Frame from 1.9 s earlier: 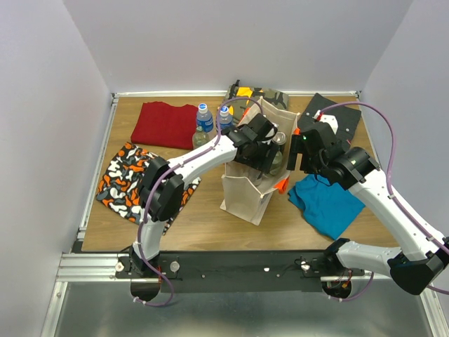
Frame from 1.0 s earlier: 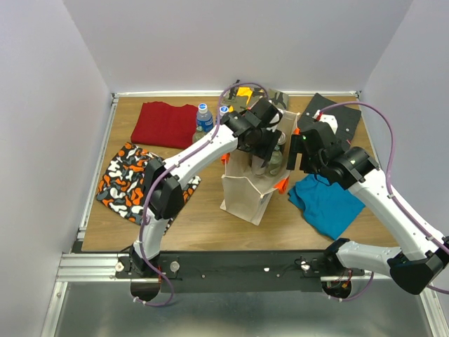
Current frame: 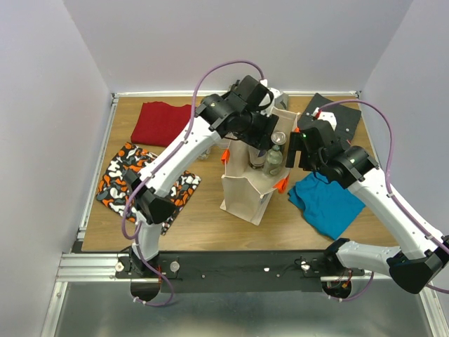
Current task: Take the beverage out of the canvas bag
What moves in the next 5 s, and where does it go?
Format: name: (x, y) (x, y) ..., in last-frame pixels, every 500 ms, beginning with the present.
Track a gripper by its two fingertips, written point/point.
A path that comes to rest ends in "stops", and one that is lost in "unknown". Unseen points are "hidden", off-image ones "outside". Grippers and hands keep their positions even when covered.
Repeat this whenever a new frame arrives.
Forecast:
silver and blue energy drink can: (257, 154) (255, 128) (242, 101) (217, 96) (209, 120) (212, 136) (216, 140) (219, 143) (220, 145) stops
robot's left gripper: (254, 140)/(267, 147) (247, 114)/(262, 120) (229, 90)/(245, 94) (201, 88)/(219, 90) (199, 115)/(215, 116) (203, 135)/(218, 137) (212, 134)/(226, 136) (216, 134)/(230, 136) (216, 137)/(230, 140) (215, 141)/(229, 143) (214, 142)/(228, 144)
robot's right gripper: (290, 158)/(317, 161) (285, 145)/(312, 147) (283, 144)/(310, 145) stops

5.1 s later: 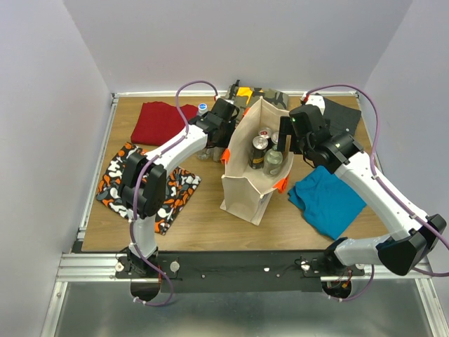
robot's left gripper: (214, 142)/(228, 145) (214, 142)/(227, 144) (212, 142)/(229, 144) (212, 140)/(230, 143) (211, 138)/(229, 141) (209, 130)/(228, 133) (204, 103)/(229, 105) (223, 113)/(247, 120) (242, 129)/(266, 139) (257, 134)/(280, 145) (262, 134)/(285, 144)
robot's right gripper: (283, 142)/(309, 143) (283, 141)/(310, 143) (283, 141)/(310, 143) (283, 141)/(310, 143) (283, 141)/(310, 143) (283, 141)/(310, 143) (281, 142)/(307, 145) (277, 155)/(302, 157) (278, 154)/(302, 157) (287, 148)/(311, 153) (295, 155)/(319, 162)

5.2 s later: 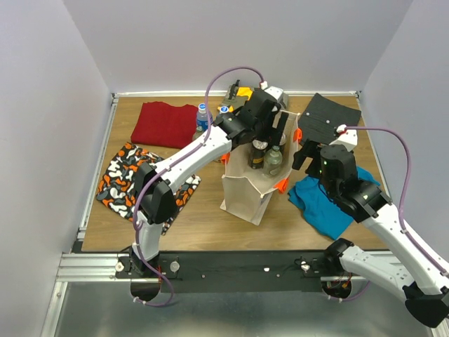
robot's left gripper: (256, 129)/(278, 137) (250, 128)/(271, 133) (251, 132)/(271, 137) (251, 138)/(270, 143) (252, 141)/(270, 146) (249, 142)/(268, 147) (250, 142)/(267, 147) (252, 140)/(269, 145) stops

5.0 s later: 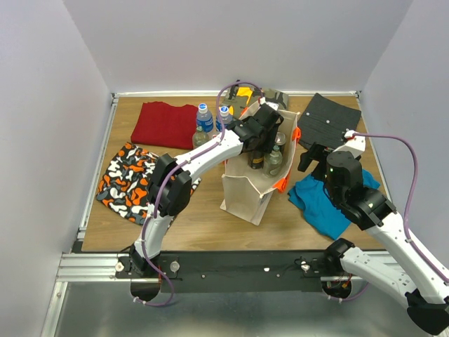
black and yellow can: (257, 152) (255, 157) (254, 154) (254, 151) (253, 150) (255, 146) (254, 139) (246, 137) (218, 125) (197, 136) (195, 148)
robot's left gripper: (253, 143)/(267, 147) (251, 145)/(265, 150) (250, 139)/(265, 144) (249, 139)/(265, 145) (243, 138)/(260, 144) (247, 130)/(265, 136) (245, 122)/(263, 128) (236, 124)/(255, 130) (204, 109)/(224, 114) (184, 122)/(203, 123) (184, 138)/(201, 138)
robot's right gripper: (304, 154)/(328, 162) (303, 154)/(328, 162) (299, 158)/(323, 164) (293, 162)/(317, 167) (295, 169)/(318, 173) (295, 167)/(319, 170) (296, 167)/(321, 169) (301, 169)/(325, 174) (303, 171)/(326, 177) (301, 171)/(325, 177) (299, 171)/(322, 176)

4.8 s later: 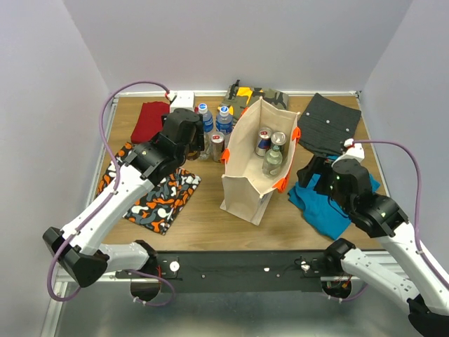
black and yellow can: (192, 145) (200, 154) (206, 156) (206, 157) (205, 158) stops
robot's left gripper: (181, 134)/(199, 134) (190, 143)/(207, 144) (197, 146)/(213, 146) (197, 148)/(213, 149) (195, 147)/(210, 147) (195, 148)/(210, 148) (195, 149)/(210, 148) (195, 148)/(210, 148) (193, 148)/(212, 147) (188, 143)/(211, 141) (191, 131)/(216, 130)

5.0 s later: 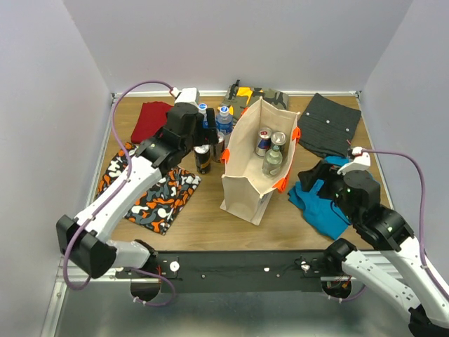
robot's left gripper: (191, 131)/(216, 130) (214, 129)/(239, 135) (236, 132)/(260, 141) (251, 141)/(274, 151) (258, 147)/(281, 156) (264, 146)/(286, 155) (265, 145)/(287, 153) (264, 146)/(284, 153) (266, 148)/(281, 153) stops
robot's right gripper: (301, 172)/(323, 177) (283, 170)/(297, 172) (288, 176)/(288, 176) (293, 179)/(293, 179) (292, 182)/(293, 182) stops

